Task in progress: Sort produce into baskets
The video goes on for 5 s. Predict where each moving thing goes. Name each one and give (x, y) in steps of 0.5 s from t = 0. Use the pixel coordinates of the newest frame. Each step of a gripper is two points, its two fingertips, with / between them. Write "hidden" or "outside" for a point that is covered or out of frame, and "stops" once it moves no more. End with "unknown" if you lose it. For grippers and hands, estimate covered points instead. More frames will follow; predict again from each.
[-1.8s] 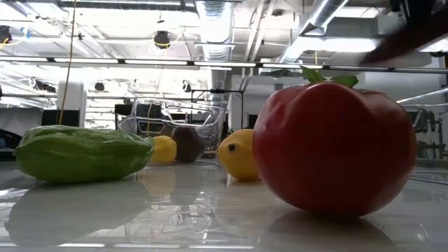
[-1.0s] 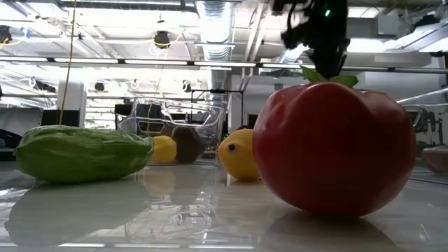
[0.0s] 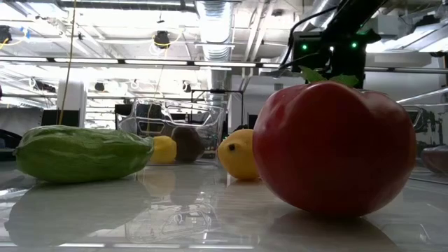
orange bell pepper: hidden hidden (414, 63) hidden hidden hidden (414, 148) (414, 148) (414, 148) (414, 148) hidden
clear plastic basket: (438, 137) (434, 135) (430, 134) (447, 130) (447, 130) (434, 133) (421, 137) stops
robot's right gripper: (334, 155)/(343, 147) (330, 129)/(339, 125) (393, 62)/(398, 76) (391, 67)/(391, 76) outside/(447, 49) outside outside (395, 98)/(399, 92) (398, 117)/(393, 107) (412, 126)/(398, 113) (427, 137)/(400, 125)

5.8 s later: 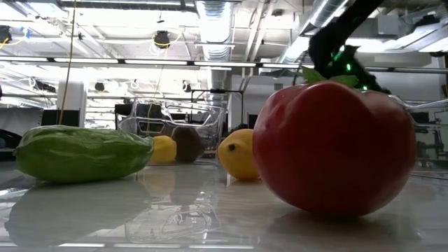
robot's right gripper: (405, 132)/(390, 123) (395, 73)/(399, 80) outside outside (313, 97)/(322, 92) (290, 138)/(287, 127) (292, 150)/(289, 138) (288, 149)/(286, 140) (290, 147)/(289, 143) (290, 130)/(289, 128) (333, 62)/(333, 62)

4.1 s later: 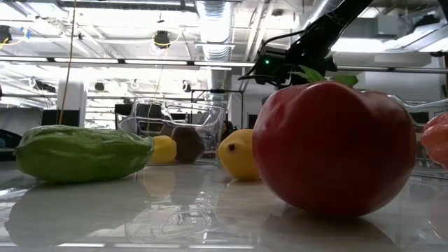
large yellow lemon: (244, 155) (244, 155) (244, 155) (244, 155) (244, 155) (244, 155) (244, 155) (244, 155) (244, 155) (238, 137) (208, 89)
robot's right gripper: (290, 147)/(289, 144) (290, 112)/(289, 110) (362, 38)/(361, 40) (413, 18)/(411, 27) (325, 25)/(323, 49) (267, 105)/(259, 119) (249, 92)/(238, 109) (231, 89)/(223, 106) (255, 128)/(231, 129) (258, 171)/(237, 162) (196, 74)/(198, 76)

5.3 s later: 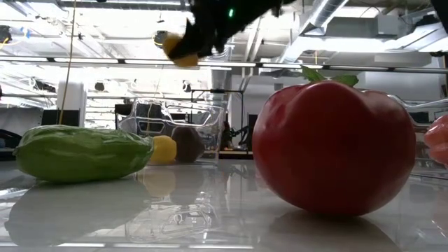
large yellow lemon: (181, 50) (169, 136) (166, 149) (167, 149) (167, 149) (167, 149) (167, 149) (167, 149) (167, 149) (172, 149) (173, 149)
green lime: hidden hidden hidden hidden hidden hidden hidden (141, 55) (159, 126) (156, 144) hidden
green bitter gourd: (83, 154) (83, 154) (83, 154) (83, 154) (83, 154) (83, 154) (83, 154) (83, 154) (83, 154) (83, 154) (93, 153)
robot's left gripper: outside outside (167, 48)/(157, 36) (139, 36)/(118, 7) (85, 115)/(55, 112) (80, 147)/(51, 151) (77, 150)/(59, 155) (130, 63)/(128, 60) (156, 82)/(160, 79) (144, 65)/(131, 42) (119, 146)/(107, 136)
robot's right gripper: (171, 54)/(179, 59) (199, 70)/(207, 74) (250, 24)/(257, 26) outside/(271, 5) outside/(270, 8) (265, 1)/(270, 9) stops

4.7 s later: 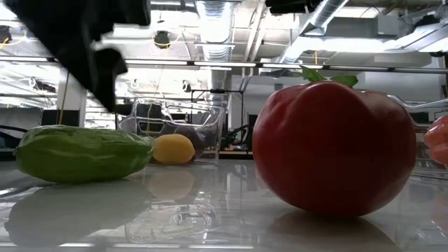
green bitter gourd: (83, 154) (100, 152) (111, 151) (118, 153) (123, 154) (119, 153) (111, 153) (131, 134) (225, 62) (309, 43) (387, 41)
robot's left gripper: (113, 109)/(93, 90) (124, 147)/(114, 136) (121, 140)/(115, 133) (136, 100)/(135, 100) (152, 95)/(136, 85) (144, 128)/(118, 124) (140, 143)/(112, 148) (138, 141)/(126, 141) (238, 43)/(235, 31) (335, 36)/(339, 26) (413, 18)/(424, 5)
robot's right gripper: (266, 3)/(271, 10) (266, 3)/(271, 10) (266, 3)/(271, 11) (266, 3)/(271, 11) (266, 3)/(271, 11) (266, 3)/(271, 11) (266, 3)/(271, 11) (266, 3)/(271, 11) outside/(278, 5) outside outside

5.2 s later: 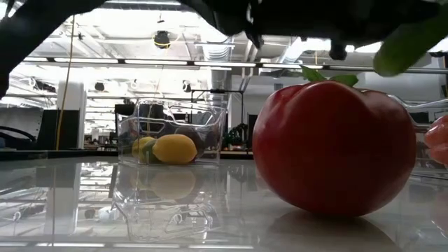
green bitter gourd: (418, 41) (420, 46) (421, 62) (437, 120) (441, 147) stops
robot's left gripper: (428, 16)/(442, 4) (424, 25)/(443, 14) (431, 37)/outside (416, 34)/(446, 16) (347, 23)/(352, 9) (243, 8)/outside outside outside outside outside outside
robot's right gripper: outside outside outside outside outside (275, 29)/(284, 35) (251, 105)/(263, 107) (247, 127)/(260, 127) (249, 152)/(264, 148) (257, 155)/(268, 145) (249, 138)/(260, 129)

